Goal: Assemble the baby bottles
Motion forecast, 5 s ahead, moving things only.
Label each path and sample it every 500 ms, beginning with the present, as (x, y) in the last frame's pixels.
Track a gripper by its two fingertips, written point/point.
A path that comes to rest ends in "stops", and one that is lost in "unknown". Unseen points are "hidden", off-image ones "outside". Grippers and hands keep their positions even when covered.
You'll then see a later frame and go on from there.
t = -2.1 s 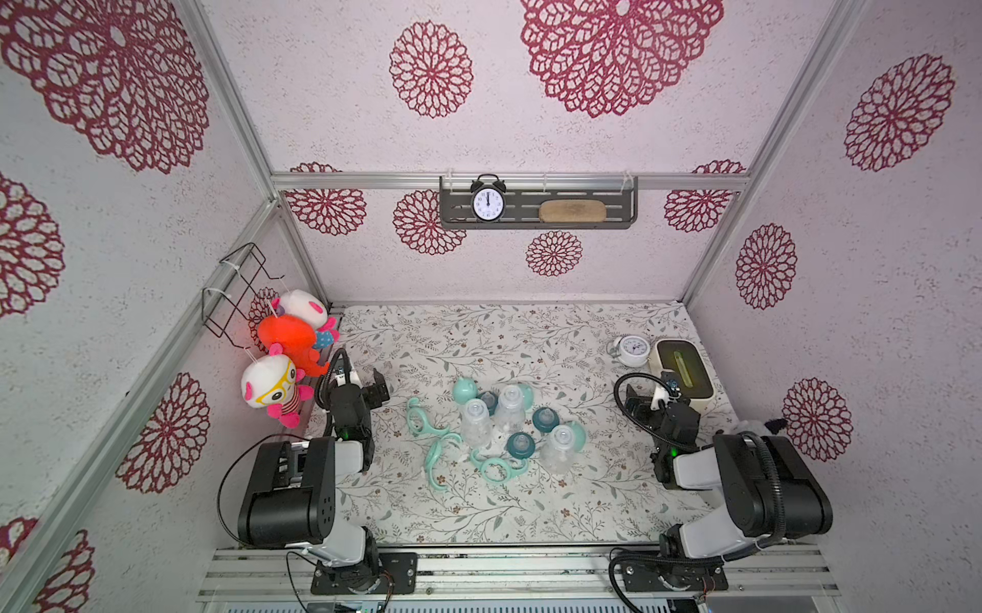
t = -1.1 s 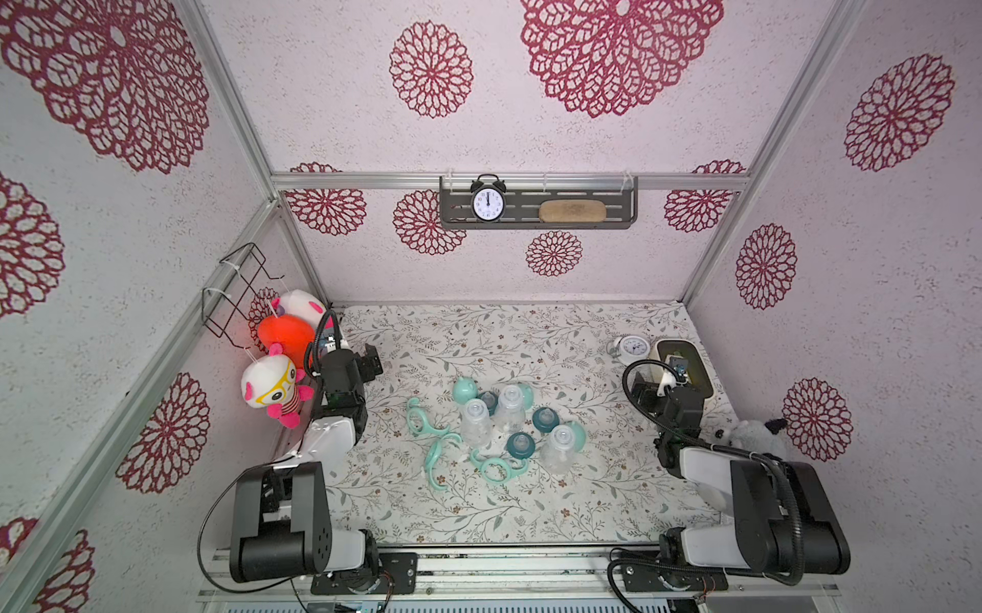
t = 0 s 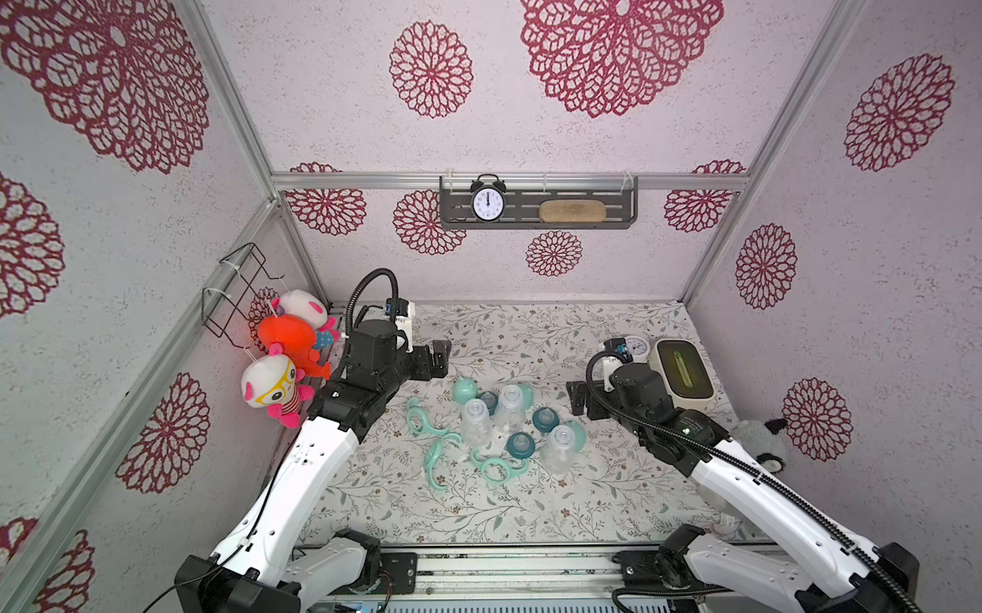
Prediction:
clear baby bottle: (558, 447) (558, 447) (558, 447) hidden hidden hidden (545, 406) (528, 401) (513, 407) (505, 411) (505, 411)
robot's left gripper: (409, 344)/(450, 345) (423, 352)/(461, 355) (432, 351)/(468, 356) (450, 351)/(484, 359) (462, 362)/(495, 372) (472, 365)/(502, 384) (489, 384)/(515, 414) (493, 398)/(519, 433) (499, 392)/(525, 427) stops
robot's right gripper: (568, 385)/(609, 381) (538, 426)/(578, 411) (544, 437)/(581, 427) (542, 446)/(575, 436) (545, 445)/(568, 437) (545, 436)/(569, 427) (549, 389)/(573, 378) (520, 386)/(540, 373) (506, 389)/(524, 377) (499, 393)/(517, 381) (499, 393)/(517, 381)

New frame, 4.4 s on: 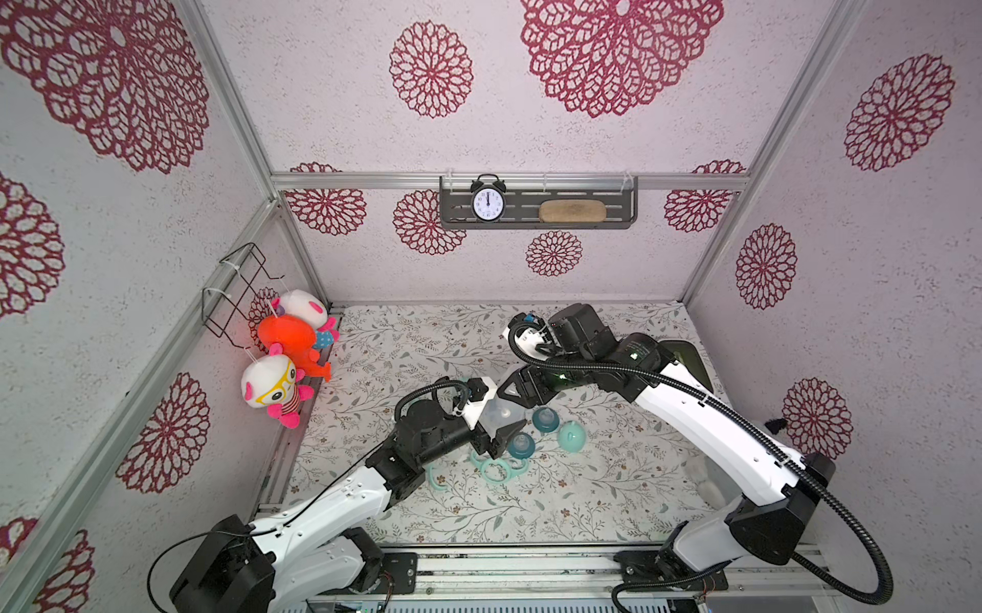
clear baby bottle: (505, 411) (505, 411) (505, 411) (504, 402) (503, 394) (494, 393) (483, 393) (472, 394) stops
robot's left gripper: (498, 389)/(525, 423) (498, 388)/(525, 422) (497, 388)/(525, 421) (499, 391)/(522, 418) (494, 389)/(518, 415) (473, 382)/(499, 406) (464, 386)/(490, 410) stops
robot's right gripper: (500, 393)/(517, 380) (499, 393)/(517, 381) (500, 392)/(517, 379) (499, 390)/(516, 377) (504, 392)/(530, 366) (530, 430)/(549, 406) (528, 465)/(545, 444) (510, 470)/(525, 449) (501, 475)/(514, 455) (499, 490)/(510, 471) (502, 500)/(515, 479)

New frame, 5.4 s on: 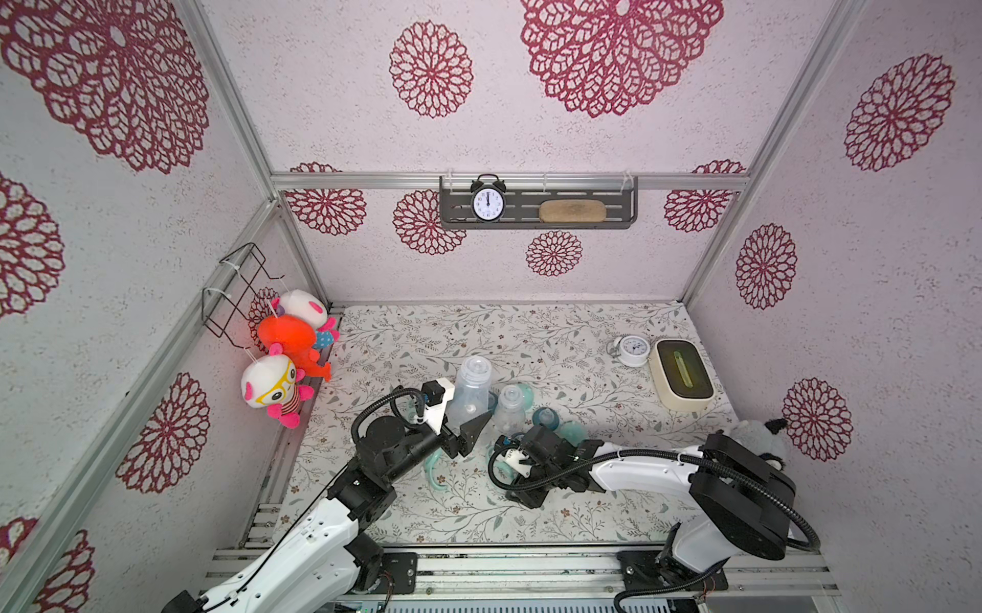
clear baby bottle: (469, 394) (469, 394) (470, 393) (471, 392) (472, 392) (473, 392) (469, 389) (468, 383) (472, 375) (476, 369) (478, 367)
mint handle ring: (508, 464) (508, 462) (508, 460) (510, 462) (510, 462) (511, 463) (515, 442) (520, 399) (515, 357) (501, 343) (487, 341)
robot's left gripper: (464, 390)/(490, 414) (464, 390)/(490, 414) (464, 390)/(490, 414) (466, 391)/(492, 414) (467, 391)/(492, 415) (466, 391)/(491, 414) (462, 387)/(489, 409) (459, 377)/(487, 397) (462, 368)/(491, 388) (468, 359)/(497, 379) (470, 358)/(499, 379)
robot's right gripper: (508, 499)/(518, 483) (510, 494)/(517, 485) (499, 491)/(510, 478) (513, 498)/(526, 483) (516, 497)/(523, 487) (515, 490)/(517, 488) (511, 475)/(513, 472) (508, 424)/(511, 421) (500, 380)/(502, 378) (479, 361)/(480, 360) (468, 359)/(469, 359)

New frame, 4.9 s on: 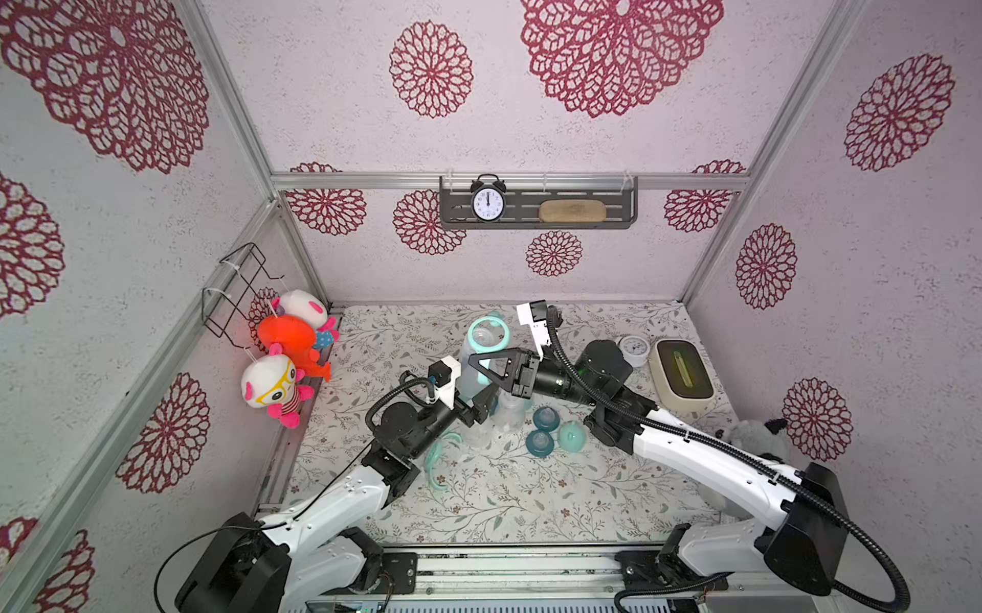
clear baby bottle: (479, 366) (477, 368) (476, 369) (471, 367) (471, 366) (465, 365) (470, 373) (476, 382) stops
mint handle ring: (488, 340) (483, 347) (479, 352) (473, 350) (472, 351) (465, 348) (470, 359) (477, 368) stops
robot's left gripper: (470, 358)/(499, 379) (472, 358)/(500, 380) (471, 357)/(499, 380) (468, 355)/(497, 377) (468, 355)/(497, 377) (459, 353)/(488, 373) (466, 364)/(491, 388) (475, 378)/(496, 404) (479, 385)/(498, 411) stops
robot's right gripper: (470, 358)/(471, 357) (467, 367)/(467, 366) (463, 369)/(463, 369) (463, 370)/(463, 370) (469, 377)/(471, 375) (501, 392)/(515, 378) (522, 413)/(552, 399) (530, 436)/(558, 421) (531, 449)/(555, 434) stops

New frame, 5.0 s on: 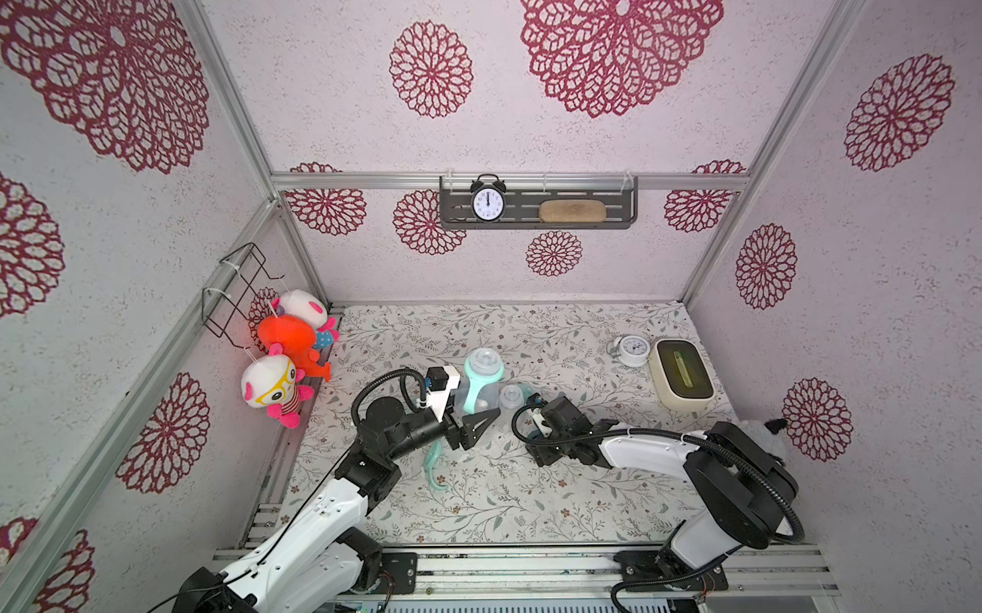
clear baby bottle: (479, 386) (480, 386) (481, 386) (487, 389) (498, 398) (505, 402) (512, 406) stops
mint handle ring: (482, 372) (483, 373) (485, 374) (491, 377) (505, 385) (513, 391) (521, 397) stops
dark teal nipple collar: (539, 443) hidden hidden (543, 424) (549, 391) (542, 385) (533, 383) stops
robot's left gripper: (478, 385)/(498, 411) (478, 385)/(498, 411) (480, 386)/(499, 411) (484, 390)/(503, 415) (495, 399)/(514, 425) (500, 405)/(519, 431) (504, 408)/(523, 435) (507, 406)/(527, 434) (507, 406)/(528, 434) (505, 404)/(526, 432) (501, 399)/(525, 426)
robot's right gripper: (528, 448)/(550, 434) (528, 449)/(551, 435) (535, 453)/(556, 440) (534, 430)/(556, 419) (542, 397)/(563, 388) (538, 383)/(558, 373) (527, 389)/(544, 381) (526, 390)/(543, 382) (527, 389)/(544, 381) (525, 391)/(542, 384) (516, 386)/(539, 385)

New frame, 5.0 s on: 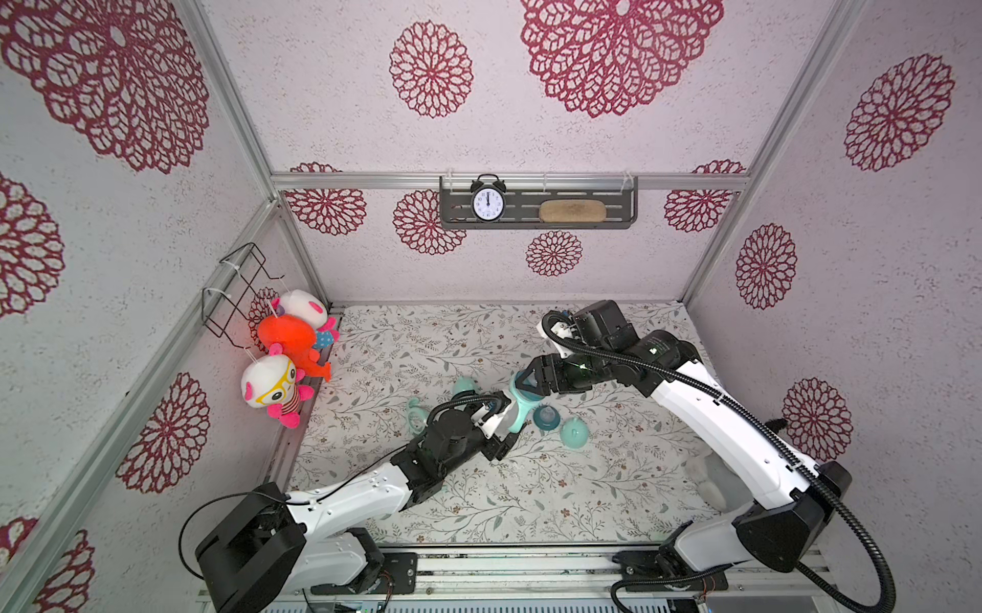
robot's right gripper: (516, 386)/(539, 385) (519, 379)/(544, 389) (520, 378)/(548, 385) (520, 385)/(547, 382) (518, 388)/(546, 389) (523, 384)/(552, 390) (518, 378)/(555, 385) (522, 379)/(563, 378) (538, 397)/(571, 377) (529, 414)/(556, 384) (518, 412)/(543, 382)

